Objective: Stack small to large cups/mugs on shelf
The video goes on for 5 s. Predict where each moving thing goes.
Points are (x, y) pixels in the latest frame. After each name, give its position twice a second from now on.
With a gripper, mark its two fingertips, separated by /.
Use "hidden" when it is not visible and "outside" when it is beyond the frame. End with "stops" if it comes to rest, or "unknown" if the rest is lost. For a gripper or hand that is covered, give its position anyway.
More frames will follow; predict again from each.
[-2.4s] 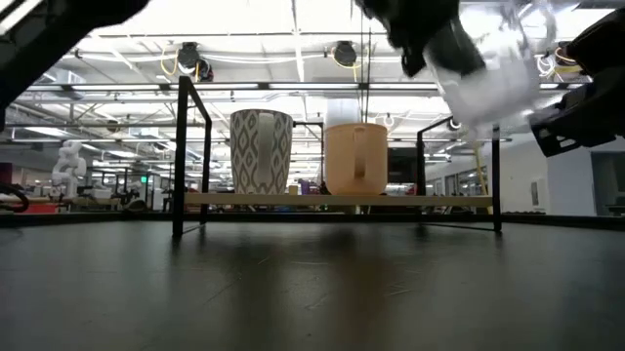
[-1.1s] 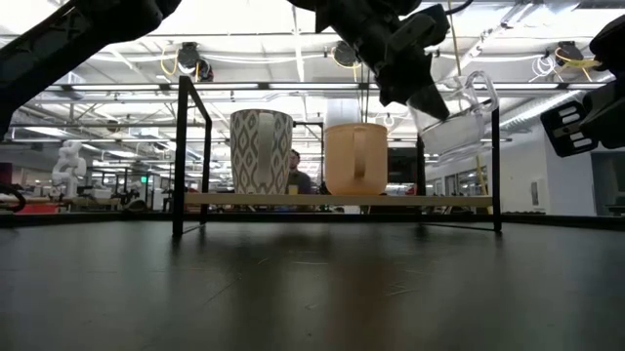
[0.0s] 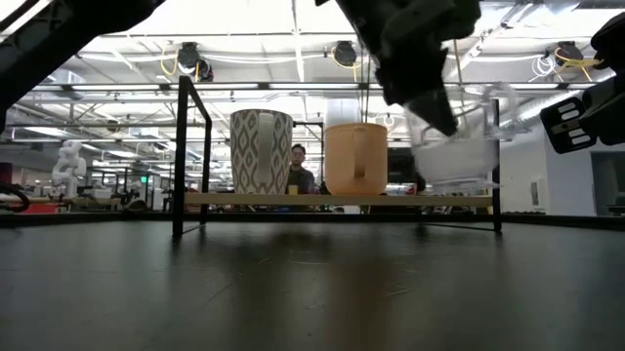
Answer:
clear glass mug: (457, 138) (451, 173) (457, 189) (473, 188) (464, 186) (461, 185) (471, 183) stops
left gripper: (453, 135)/(444, 132) (449, 163)/(440, 161) (452, 178)/(443, 177) (468, 177)/(459, 175) (473, 173)/(465, 171) (478, 171)/(470, 169) (485, 170)/(477, 168) (478, 157)/(470, 155) (460, 111)/(452, 110) (443, 66)/(434, 65) (391, 12)/(382, 11)

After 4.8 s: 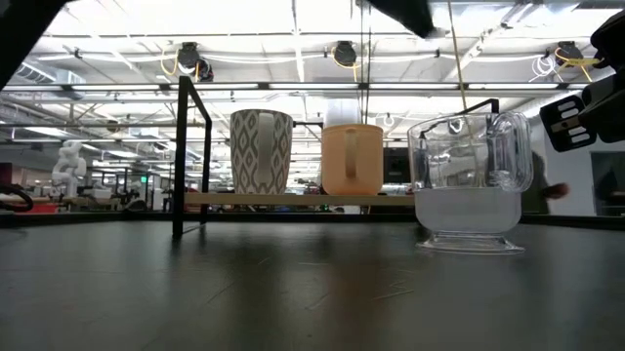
left gripper: (431, 36)/(422, 35) outside outside outside outside (134, 16)/(123, 42) (140, 50)/(128, 83) (144, 79)/(132, 116) (144, 83)/(131, 119) (144, 85)/(131, 120) (144, 80)/(132, 119)
right gripper: (540, 111)/(558, 150) (540, 111)/(558, 150) (540, 111)/(558, 150) (540, 111)/(558, 150) (539, 111)/(557, 150) (539, 104)/(554, 144) (538, 87)/(548, 128) (531, 71)/(533, 106) (498, 58)/(485, 56) (470, 55)/(446, 28) (452, 92)/(441, 76)

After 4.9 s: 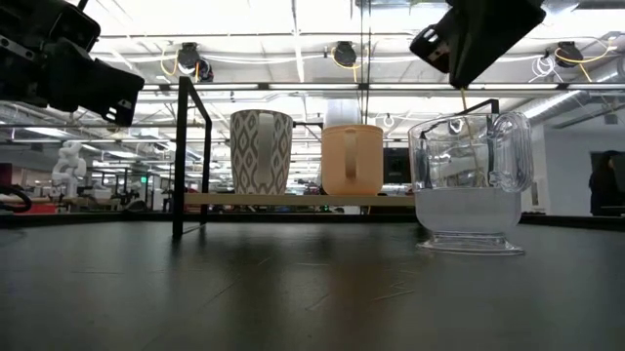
clear glass mug: (469, 183) (469, 183) (469, 183) (469, 183) (469, 183) (469, 183) (469, 183) (469, 184) (470, 184) (502, 175) (496, 138)
left gripper: (145, 80)/(132, 119) (143, 81)/(132, 119) (144, 84)/(132, 120) (144, 88)/(131, 122) (144, 88)/(131, 122) (143, 89)/(130, 122) (142, 92)/(129, 124) stops
right gripper: (458, 89)/(444, 72) (434, 105)/(430, 93) (431, 124)/(426, 113) (438, 139)/(431, 131) (447, 141)/(439, 137) (439, 147)/(431, 140) (438, 158)/(432, 149) (438, 167)/(432, 160) (438, 173)/(433, 168) (453, 178)/(445, 174) (457, 139)/(450, 135)

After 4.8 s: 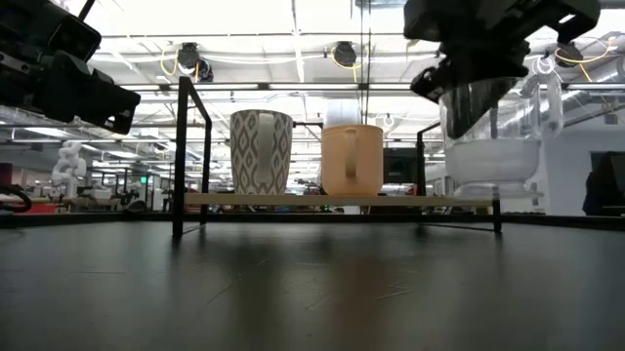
clear glass mug: (495, 138) (499, 138) (480, 151) (467, 116) (462, 106) (448, 118) (430, 136) (426, 149) (423, 151) (420, 157) (419, 163)
right gripper: (455, 139)/(448, 135) (460, 138)/(453, 135) (450, 150)/(444, 146) (443, 116)/(436, 113) (442, 102)/(436, 99) (428, 112)/(422, 109) (413, 130)/(407, 127) (409, 143)/(404, 139) (407, 145)/(401, 141) (406, 150)/(400, 147) (405, 157)/(400, 153)

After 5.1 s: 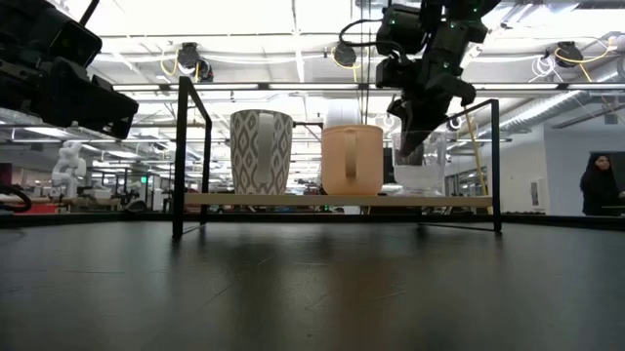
right gripper: (405, 158)/(399, 154) (408, 161)/(402, 158) (405, 162)/(400, 159) (404, 164)/(398, 161) (406, 166)/(400, 163) (407, 168)/(401, 165) (408, 170)/(402, 166) (409, 170)/(402, 166) (409, 167)/(402, 163) (410, 157)/(403, 151) (419, 136)/(412, 130)

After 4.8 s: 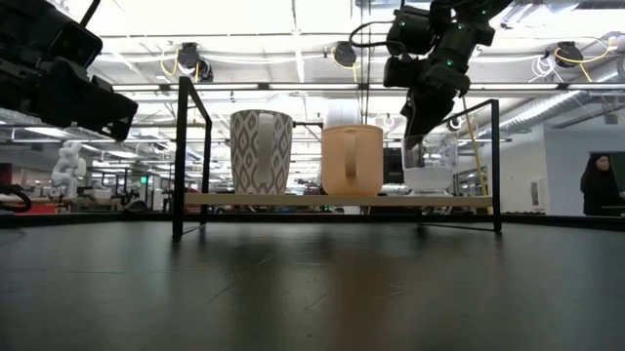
left gripper: (138, 106)/(126, 135) (138, 100)/(128, 129) (139, 94)/(129, 124) (140, 88)/(131, 119) (135, 74)/(128, 113) (135, 67)/(126, 108) (145, 73)/(132, 103) (162, 85)/(151, 93) (159, 97)/(152, 104) (149, 85)/(140, 99) (141, 91)/(129, 120)
right gripper: (410, 150)/(403, 144) (432, 114)/(426, 108) (453, 77)/(449, 72) (475, 41)/(472, 36) (500, 56)/(510, 71) (512, 68)/(528, 99) (505, 76)/(518, 112) (501, 82)/(514, 117) (502, 100)/(514, 132) (504, 100)/(514, 134) (507, 93)/(517, 129)

